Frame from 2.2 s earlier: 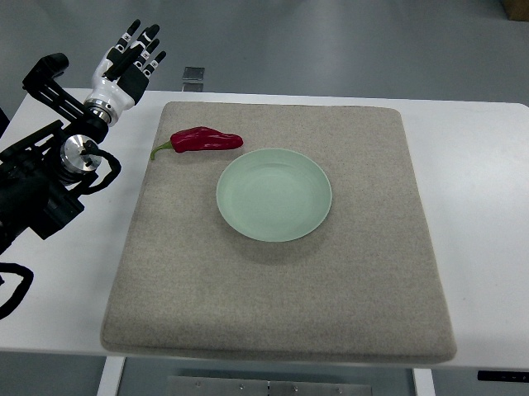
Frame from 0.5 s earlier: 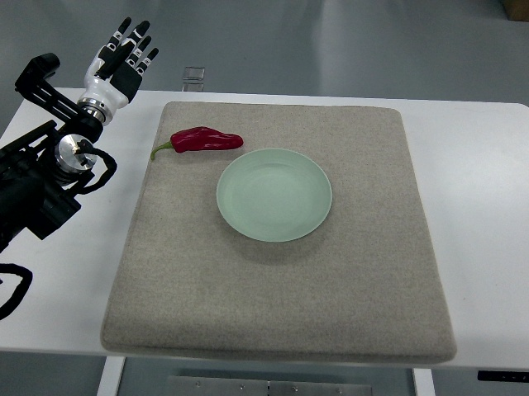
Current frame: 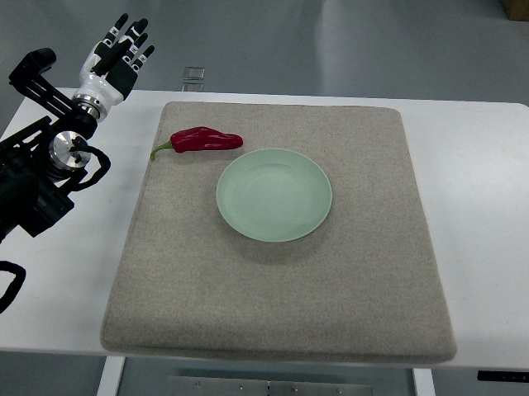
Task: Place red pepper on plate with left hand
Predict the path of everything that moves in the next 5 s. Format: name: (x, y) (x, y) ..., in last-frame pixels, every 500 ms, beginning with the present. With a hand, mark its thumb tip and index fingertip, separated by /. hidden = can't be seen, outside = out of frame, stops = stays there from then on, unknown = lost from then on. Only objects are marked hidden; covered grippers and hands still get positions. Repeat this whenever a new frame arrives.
red pepper: (203, 140) (203, 140) (203, 140) (203, 140) (203, 140) (203, 140) (203, 142) (204, 147) (205, 143) (225, 139) (248, 141)
left robot hand: (145, 21)/(126, 15) (177, 54)/(153, 24) (197, 103)/(190, 54) (207, 142)/(221, 87) (208, 154)/(231, 102) (207, 162)/(231, 115) (208, 161)/(228, 129) (210, 156)/(224, 138) (211, 151)/(223, 135) (230, 147)/(244, 131) (250, 150)/(267, 134)

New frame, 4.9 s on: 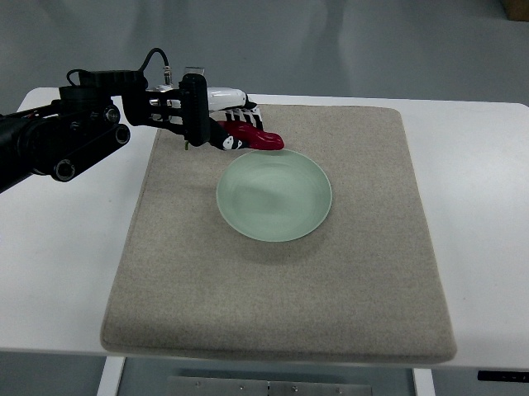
red pepper: (244, 136) (262, 155) (270, 171) (275, 178) (276, 182) (272, 183) (260, 183) stops
left robot hand: (246, 145)/(262, 129) (263, 166)/(280, 150) (271, 181)/(288, 166) (274, 191)/(297, 172) (270, 196)/(301, 169) (251, 174)/(280, 142) (202, 128)/(216, 88) (173, 79)/(158, 42) (144, 22)/(99, 0) (131, 6)/(96, 0) (140, 9)/(115, 3)

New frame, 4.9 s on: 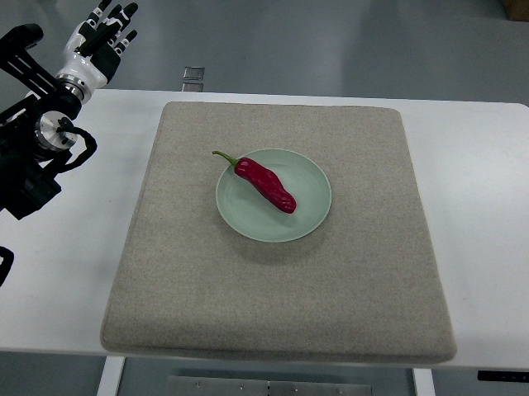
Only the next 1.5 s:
left robot hand: (135, 6)/(109, 0) (160, 21)/(137, 17) (164, 22)/(143, 16) (171, 25)/(150, 18)

